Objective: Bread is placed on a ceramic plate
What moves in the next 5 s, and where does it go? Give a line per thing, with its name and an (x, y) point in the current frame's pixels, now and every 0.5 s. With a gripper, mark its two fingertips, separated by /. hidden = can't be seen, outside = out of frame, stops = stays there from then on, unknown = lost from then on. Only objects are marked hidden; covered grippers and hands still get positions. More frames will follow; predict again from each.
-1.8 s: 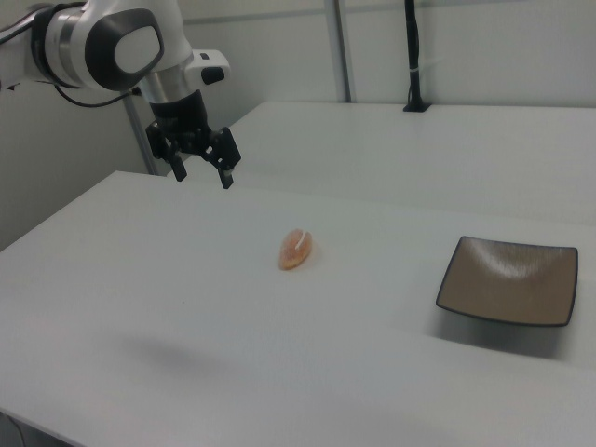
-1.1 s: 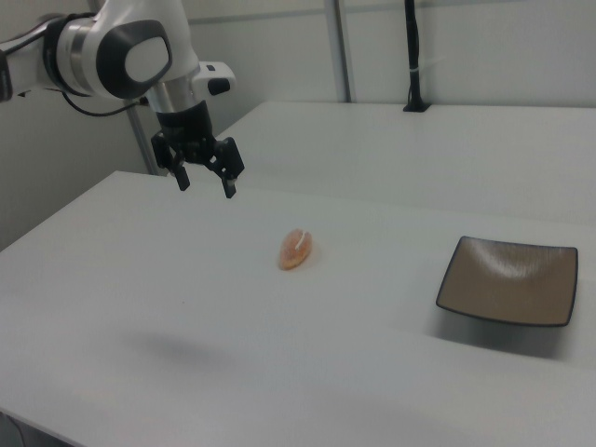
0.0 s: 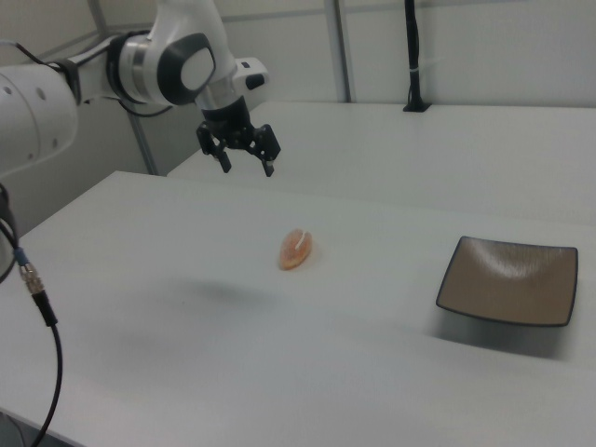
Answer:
oval bread roll: (295, 250) (295, 250) (295, 250) (296, 250) (297, 250) (298, 246) (302, 231) (306, 217) (338, 212) (393, 213) (437, 232)
gripper: (270, 174)/(231, 171) (299, 195)/(262, 192) (308, 216)/(273, 216) (312, 234)/(278, 234) (312, 247)/(281, 248) (307, 252)/(290, 253) (302, 253)/(295, 253) (304, 232)/(297, 233) (328, 202)/(320, 202) (390, 207)/(381, 208) (457, 228)/(448, 229)

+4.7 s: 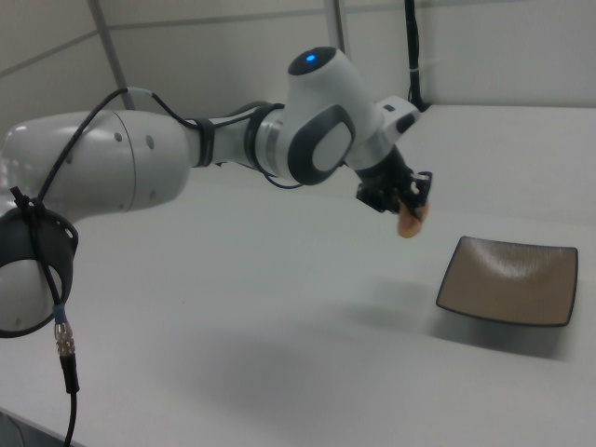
oval bread roll: (413, 214) (451, 242) (489, 270) (509, 284) (512, 287) stops
gripper: (417, 217)/(409, 219) (474, 238)/(464, 239) (509, 275)/(499, 276) (517, 284)/(501, 286) (527, 282)/(487, 286) (530, 272)/(482, 277) (517, 217)/(467, 225) (445, 189)/(395, 182) (299, 185)/(263, 164) (225, 178)/(191, 162) (233, 176)/(191, 169)

